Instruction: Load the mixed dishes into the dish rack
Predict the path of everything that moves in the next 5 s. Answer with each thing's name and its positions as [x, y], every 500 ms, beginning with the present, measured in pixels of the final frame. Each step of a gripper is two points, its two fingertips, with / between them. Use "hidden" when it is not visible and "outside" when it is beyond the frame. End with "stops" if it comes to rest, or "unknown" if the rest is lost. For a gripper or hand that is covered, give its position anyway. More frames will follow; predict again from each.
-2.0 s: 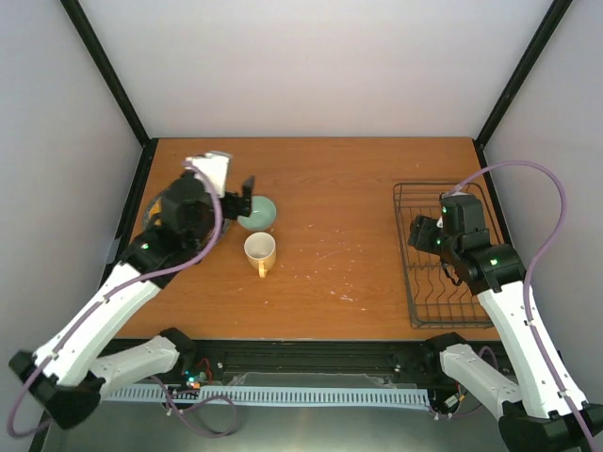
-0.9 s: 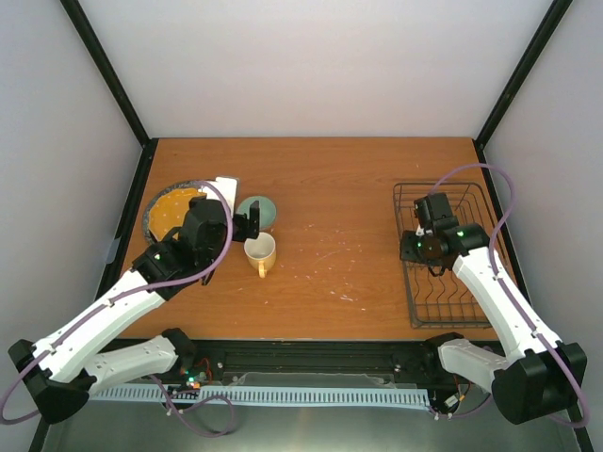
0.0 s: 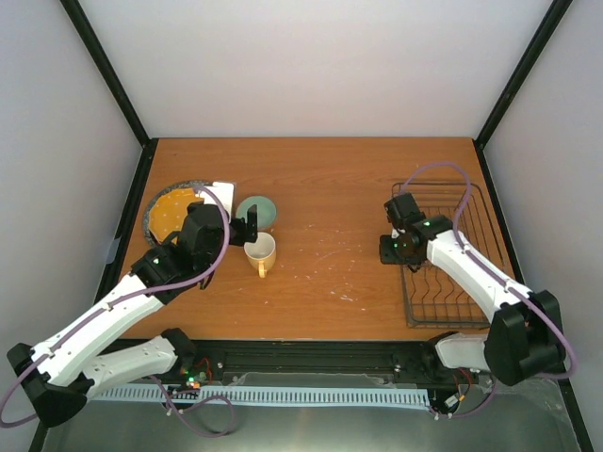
wire dish rack: [444, 253] [436, 247] [389, 224] [375, 220] [364, 215] stops
robot's left gripper: [213, 201]/[254, 207] [207, 204]/[249, 208] [195, 207]/[237, 210] [183, 211]/[226, 212] [176, 212]/[219, 213] [219, 220]/[249, 225] [211, 196]/[226, 197] [234, 199]/[248, 201] [231, 203]/[244, 205] [235, 205]/[247, 208] [245, 205]/[247, 205]
robot's right gripper: [384, 256]/[398, 256] [387, 249]/[388, 249] [342, 232]/[343, 232] [326, 223]/[327, 223] [313, 216]/[314, 216] [305, 212]/[326, 212] [335, 194]/[355, 195] [339, 197]/[360, 198] [340, 195]/[360, 196] [340, 192]/[360, 193] [342, 190]/[362, 190]

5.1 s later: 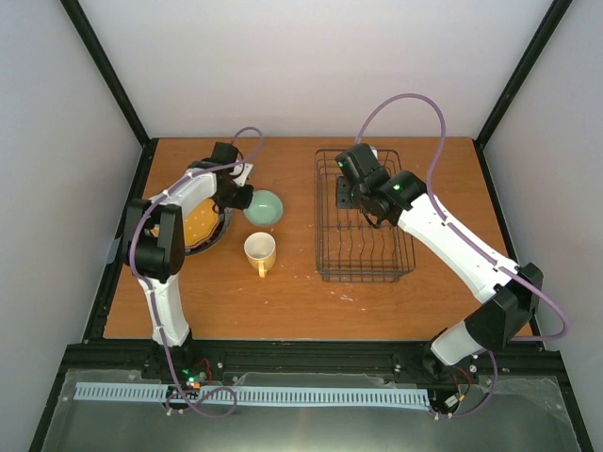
pale green bowl: [263, 208] [274, 155] [299, 180] [308, 183] [311, 183] [310, 181] [310, 178] [310, 175] [324, 175] [340, 176] [350, 181]
robot's left gripper: [245, 203]/[247, 204] [259, 149]/[260, 149] [294, 173]/[293, 173] [304, 173]/[303, 173] [307, 173]/[306, 173] [307, 171]/[307, 171] [306, 169]/[306, 170] [310, 166]/[309, 167] [317, 164]/[315, 166] [319, 154]/[318, 156] [308, 145]/[311, 146]
robot's right gripper: [342, 190]/[362, 190] [367, 174]/[387, 180] [353, 173]/[348, 181] [350, 176]/[338, 189] [333, 187]/[323, 198] [329, 186]/[321, 195] [328, 184]/[320, 193] [327, 183]/[320, 191] [341, 178]/[335, 187] [355, 181]/[350, 191] [356, 169]/[361, 176]

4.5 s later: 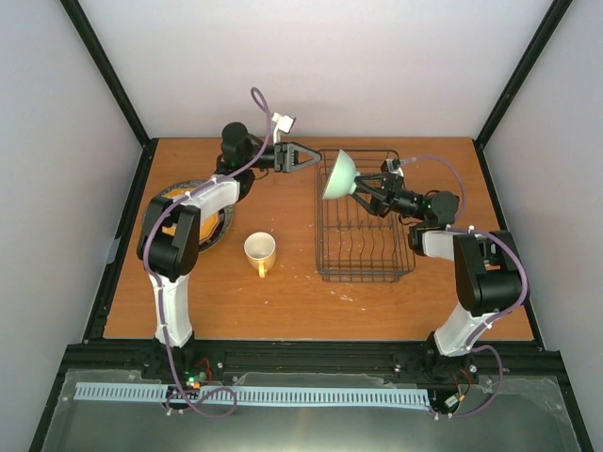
pale green bowl: [339, 176] [349, 180] [358, 185] [341, 188] [360, 190] [373, 191] [367, 198] stops
robot's left gripper: [320, 155]/[318, 157] [310, 147]/[313, 148] [262, 128]/[275, 131] [211, 141]/[229, 145] [206, 180]/[226, 188] [211, 196]/[235, 208] [215, 213]/[237, 227] [221, 224]/[241, 238] [230, 233]/[244, 244] [245, 236]/[257, 245] [259, 242]/[260, 243]
robot's right gripper: [355, 180]/[349, 191] [355, 172]/[358, 180] [364, 188]/[380, 192] [339, 190]/[357, 187] [355, 188]/[373, 185] [366, 187]/[384, 186] [361, 192]/[379, 191] [360, 188]/[382, 188] [368, 167]/[393, 168] [371, 175]/[396, 176] [373, 171]/[399, 172]

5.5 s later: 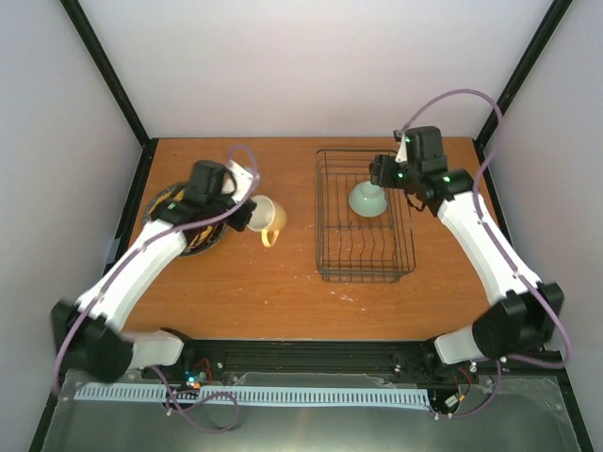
yellow mug: [267, 218] [275, 189] [282, 177] [283, 175] [284, 172] [294, 169] [311, 162] [344, 159] [347, 175] [338, 184] [333, 180]
robot's left gripper: [253, 205]/[255, 206] [259, 184]/[260, 184] [261, 168]/[262, 168] [262, 167]/[263, 168] [260, 157]/[266, 162] [248, 152]/[270, 162] [208, 150]/[247, 159] [187, 174]/[229, 179] [180, 182]/[222, 184] [175, 185]/[218, 187] [174, 188]/[217, 191]
robot's right gripper: [371, 167]/[395, 170] [328, 198]/[334, 205] [300, 200]/[303, 202] [290, 195]/[292, 195] [290, 192]/[290, 193] [293, 191]/[294, 192] [317, 181]/[318, 181] [358, 171]/[361, 171] [360, 190]/[364, 190] [350, 200]/[353, 199] [343, 190]/[346, 189]

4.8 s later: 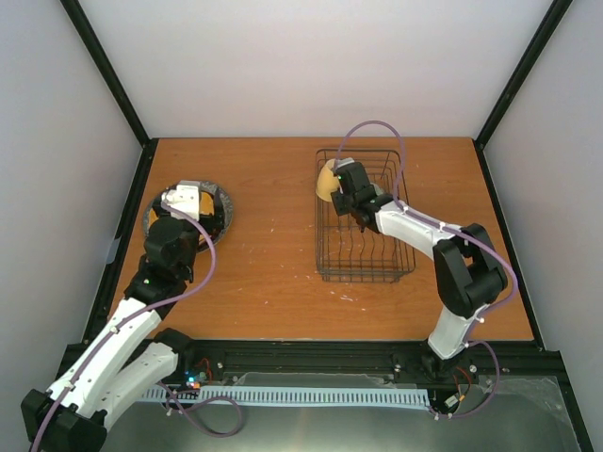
yellow mug: [333, 182] [333, 178] [333, 178] [339, 188] [337, 188] [335, 187] [335, 188] [335, 188] [336, 189] [336, 192] [337, 195]
robot's right gripper: [344, 191]/[347, 190] [343, 187]/[346, 186] [345, 187]/[348, 186] [350, 199]/[353, 198] [346, 200]/[348, 199] [344, 196]/[347, 195] [344, 197]/[347, 196] [344, 199]/[347, 198] [348, 200]/[351, 199] [345, 208]/[354, 204] [345, 210]/[358, 205]

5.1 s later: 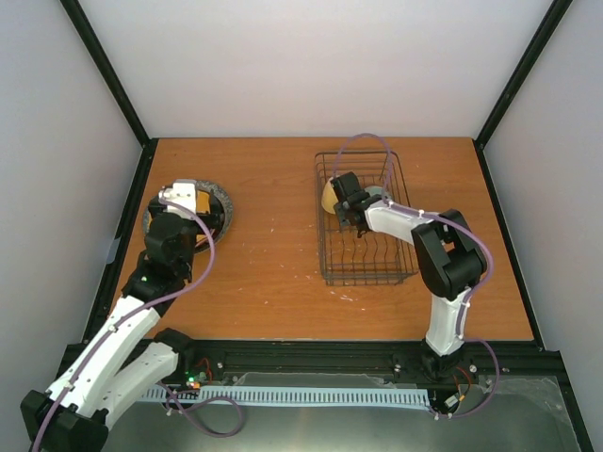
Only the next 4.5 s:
robot's left gripper: [166, 190]/[209, 190] [142, 193]/[170, 185] [141, 212]/[151, 206] [141, 220]/[149, 214] [140, 227]/[147, 221] [144, 236]/[150, 230] [144, 231]/[150, 225] [148, 229]/[152, 225] [152, 226]/[154, 225] [152, 224]/[154, 222]
robot's right gripper: [346, 210]/[359, 205] [341, 189]/[357, 184] [336, 181]/[347, 178] [326, 194]/[337, 190] [323, 200]/[333, 196] stops

